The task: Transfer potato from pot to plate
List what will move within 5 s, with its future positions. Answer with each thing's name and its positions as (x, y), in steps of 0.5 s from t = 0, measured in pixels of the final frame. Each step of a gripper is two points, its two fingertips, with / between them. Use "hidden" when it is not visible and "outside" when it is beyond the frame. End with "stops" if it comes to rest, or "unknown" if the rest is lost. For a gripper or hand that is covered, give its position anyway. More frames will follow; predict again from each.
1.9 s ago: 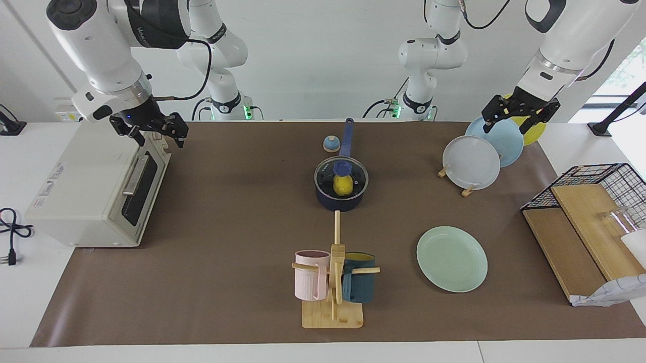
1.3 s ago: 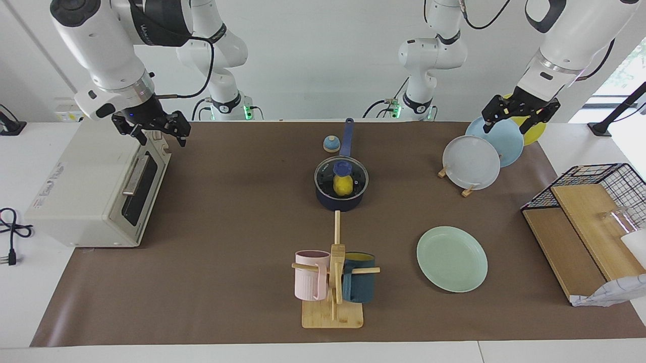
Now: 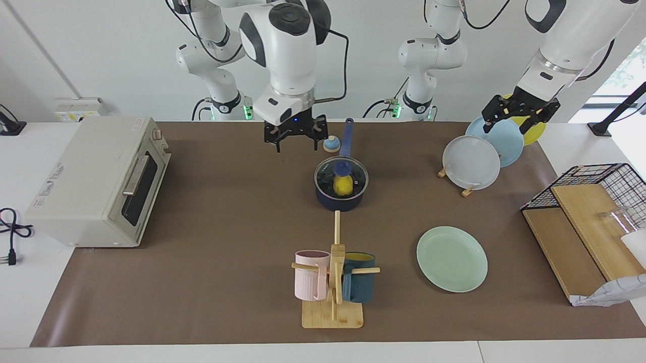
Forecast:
glass lid with blue knob: (341, 176) (341, 176) (341, 176) (341, 176) (342, 176) (328, 181) (289, 195) (250, 208) (221, 218) (213, 222) (207, 224)
robot's left gripper: (488, 130)/(522, 130) (488, 130)/(522, 130) (488, 130)/(522, 130) (488, 130)/(522, 130) (488, 130)/(522, 130) (488, 130)/(522, 130) (488, 130)/(522, 130) (488, 130)/(522, 130) (488, 130)/(522, 130) (482, 129)/(516, 130) (395, 139)/(427, 140)
robot's right gripper: (281, 150)/(314, 149) (329, 157)/(360, 154) (335, 167)/(364, 165) (332, 171)/(359, 169) (330, 173)/(356, 170) (333, 173)/(352, 172) (313, 176)/(333, 174) (238, 206)/(261, 201) (209, 216)/(230, 210) (202, 221)/(222, 215) (194, 223)/(214, 217)

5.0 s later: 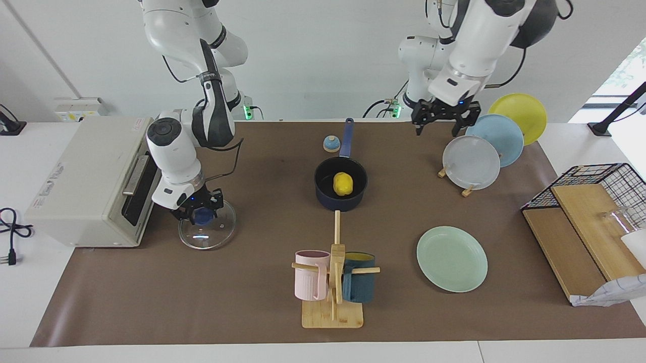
yellow potato: (343, 184) (343, 184) (343, 184) (343, 184) (343, 185) (343, 186) (341, 186) (342, 185) (354, 176) (407, 184) (445, 218)
robot's left gripper: (390, 140)/(422, 141) (337, 175)/(365, 175) (332, 184)/(359, 184) (330, 187)/(357, 186) (329, 186)/(355, 186) (327, 186)/(353, 185) (331, 187)/(349, 187) (331, 188)/(348, 188) (341, 178)/(360, 177) (396, 176)/(417, 175) (449, 222)/(470, 222)
robot's right gripper: (193, 223)/(213, 217) (193, 222)/(214, 215) (181, 209)/(213, 200) (165, 167)/(204, 159) (155, 152)/(193, 150) (154, 151)/(191, 150) (150, 149)/(187, 148) stops

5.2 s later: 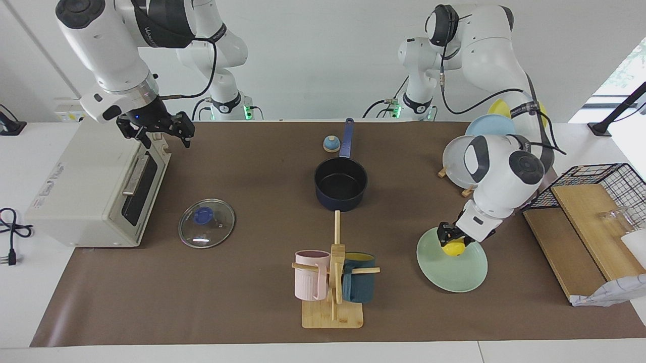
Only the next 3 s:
robot's left gripper: (444, 243)/(464, 243) (439, 247)/(458, 248) (438, 245)/(466, 246) (477, 191)/(509, 191) (493, 117)/(527, 117) (486, 115)/(519, 114) (493, 119)/(527, 118)

